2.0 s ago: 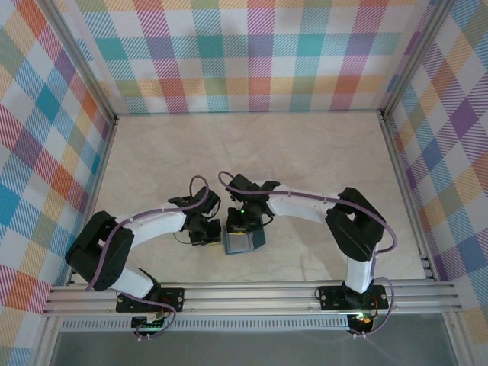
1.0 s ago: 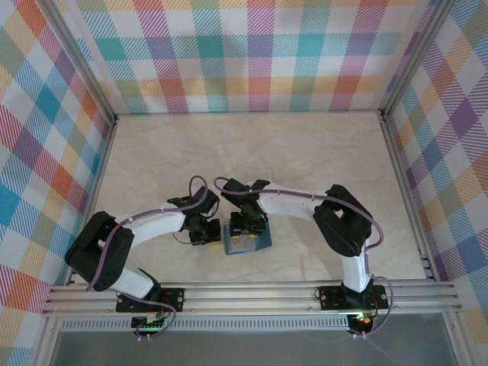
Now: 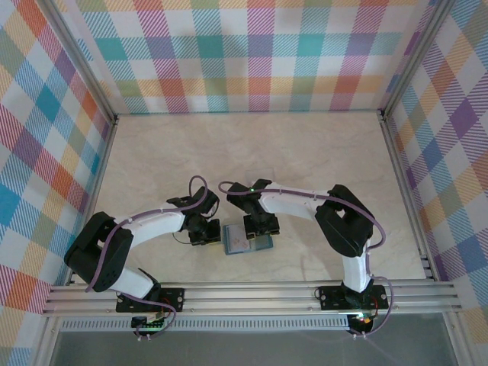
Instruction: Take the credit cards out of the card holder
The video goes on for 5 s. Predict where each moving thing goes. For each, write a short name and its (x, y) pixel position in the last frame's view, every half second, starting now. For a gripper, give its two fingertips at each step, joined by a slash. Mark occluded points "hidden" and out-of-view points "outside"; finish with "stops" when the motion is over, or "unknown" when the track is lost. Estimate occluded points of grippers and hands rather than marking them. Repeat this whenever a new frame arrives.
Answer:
robot's left gripper: (217, 238)/(219, 238) (220, 232)/(223, 232) (232, 230)/(234, 230) (233, 233)/(235, 233) (238, 234)/(238, 234) (236, 236)/(237, 236) stops
robot's right gripper: (255, 232)/(270, 229) (259, 235)/(273, 232) (255, 231)/(270, 229) (252, 228)/(260, 228) (242, 229)/(247, 230) (243, 231)/(247, 232) (248, 231)/(253, 231) (243, 227)/(247, 228) (241, 229)/(246, 230) (240, 231)/(244, 232) (241, 230)/(248, 231)

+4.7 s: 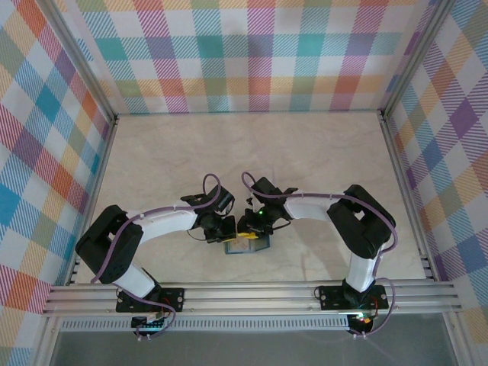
robot's right gripper: (239, 231)/(245, 232) (242, 230)/(249, 232) (241, 224)/(248, 225) (247, 230)/(253, 231) (246, 231)/(255, 232) (246, 231)/(255, 233) (249, 232)/(257, 234) (248, 231)/(254, 233) (249, 233)/(255, 234) (247, 233)/(251, 233) (250, 232)/(251, 232)

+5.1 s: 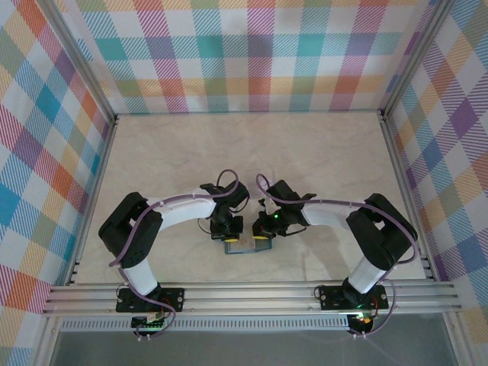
pale pink credit card: (249, 236) (258, 236) (256, 235) (256, 235) (261, 214) (264, 194) (264, 182) (262, 182) (261, 186) stops
robot's left gripper: (236, 239)/(236, 239) (235, 238)/(237, 238) (235, 239)/(236, 239) (235, 239)/(236, 239) (233, 228)/(235, 228) (217, 232)/(221, 232) (212, 234)/(216, 233) stops
robot's right gripper: (254, 232)/(254, 232) (263, 232)/(263, 233) (259, 230)/(262, 230) (259, 230)/(260, 230) (266, 212)/(267, 212) (266, 189)/(266, 188) (265, 178)/(265, 177) (264, 177)/(264, 177) (265, 183)/(265, 182) (261, 176)/(260, 168) (262, 176)/(262, 165)

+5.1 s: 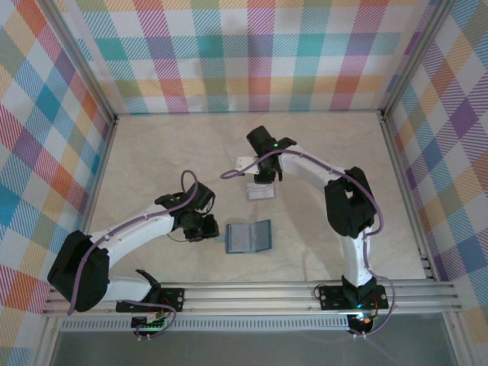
robot's left gripper: (212, 233)/(216, 232) (225, 228)/(228, 227) (227, 233)/(229, 233) (224, 239)/(225, 239) (224, 239)/(225, 239) (224, 239)/(225, 239) (223, 240)/(224, 240) (222, 239)/(223, 239) (227, 234)/(228, 234) (232, 233)/(233, 233) (235, 236)/(235, 236)
robot's right gripper: (262, 175)/(261, 164) (260, 164)/(267, 156) (250, 214)/(255, 214) (235, 228)/(239, 228) (229, 234)/(234, 235) (236, 234)/(245, 235) (244, 232)/(258, 230) (256, 234)/(272, 230) (258, 234)/(274, 230) (250, 227)/(257, 226) (242, 228)/(246, 229)

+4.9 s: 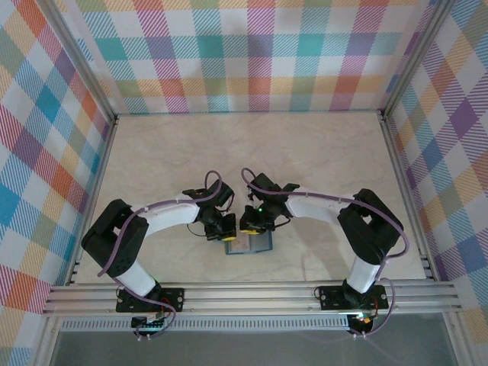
pale pink credit card: (240, 239) (240, 239) (241, 238) (243, 238) (243, 238) (243, 238) (246, 237) (252, 233) (258, 222) (263, 207) (263, 189)
robot's left gripper: (235, 236)/(236, 236) (234, 236)/(235, 236) (234, 236)/(235, 236) (233, 235)/(234, 235) (237, 236)/(238, 236) (237, 237)/(237, 237) (237, 237)/(237, 237) (236, 237)/(236, 237) (232, 232)/(234, 232) (226, 227)/(229, 227) (215, 226)/(219, 226)
robot's right gripper: (242, 227)/(247, 228) (241, 232)/(247, 233) (245, 231)/(251, 232) (244, 227)/(251, 228) (246, 230)/(254, 231) (247, 232)/(253, 234) (244, 230)/(247, 231) (255, 229)/(256, 229) (260, 215)/(261, 215) (262, 203)/(262, 203) (267, 188)/(267, 187)

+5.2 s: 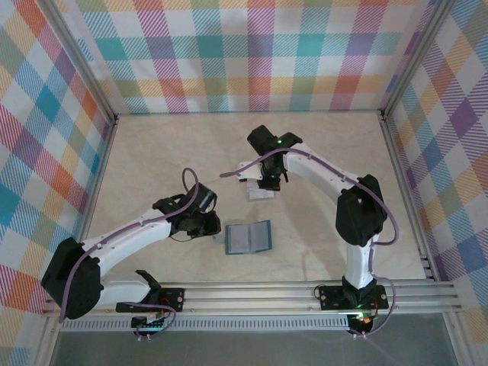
robot's left gripper: (214, 226)/(218, 226) (213, 227)/(217, 226) (213, 226)/(217, 225) (213, 226)/(217, 226) (215, 228)/(219, 227) (226, 226)/(229, 226) (225, 233)/(226, 233) stops
robot's right gripper: (266, 180)/(266, 179) (265, 177)/(264, 176) (265, 183)/(265, 182) (264, 182)/(263, 176) (260, 173)/(260, 165) (257, 176)/(265, 171) (249, 205)/(254, 205) (239, 220)/(244, 221) (233, 227)/(236, 228) (229, 234)/(233, 234) (232, 236)/(240, 236)

